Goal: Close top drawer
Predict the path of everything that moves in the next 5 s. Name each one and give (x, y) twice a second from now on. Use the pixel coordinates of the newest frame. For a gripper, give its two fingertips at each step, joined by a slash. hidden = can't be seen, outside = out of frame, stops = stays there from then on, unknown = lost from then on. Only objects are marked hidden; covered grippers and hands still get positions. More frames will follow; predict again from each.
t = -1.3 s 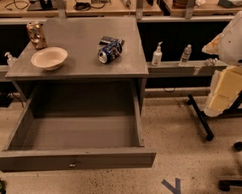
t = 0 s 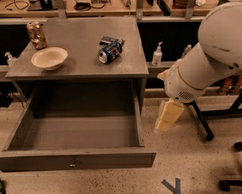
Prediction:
grey top drawer: (78, 124) (78, 124) (78, 124) (78, 122) (79, 121) (79, 118) (80, 112) (80, 107) (81, 103) (81, 101) (82, 100)
robot gripper with yellow fingers: (159, 131)/(158, 76) (138, 150)/(132, 94) (116, 169)/(106, 113) (108, 164)/(100, 123) (99, 159)/(93, 133) (93, 152)/(89, 136) (92, 141)/(88, 124) (92, 134)/(89, 118) (91, 127)/(89, 115) (93, 121)/(93, 109) (99, 118)/(100, 100)

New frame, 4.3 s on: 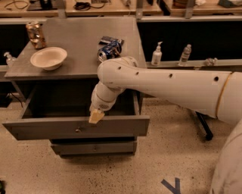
grey top drawer: (81, 101) (81, 100) (82, 100) (82, 100) (82, 100) (82, 100) (82, 100) (82, 100) (82, 100) (84, 88) (85, 83)
robot gripper with yellow fingers: (91, 122)/(90, 111) (97, 119)/(98, 103) (100, 120)/(99, 117) (94, 129)/(93, 126) (90, 135)/(89, 131) (88, 141)/(87, 138) (85, 153)/(84, 149) (85, 150)/(84, 146) (85, 147)/(84, 144) (87, 133)/(85, 130) (86, 126)/(85, 123)

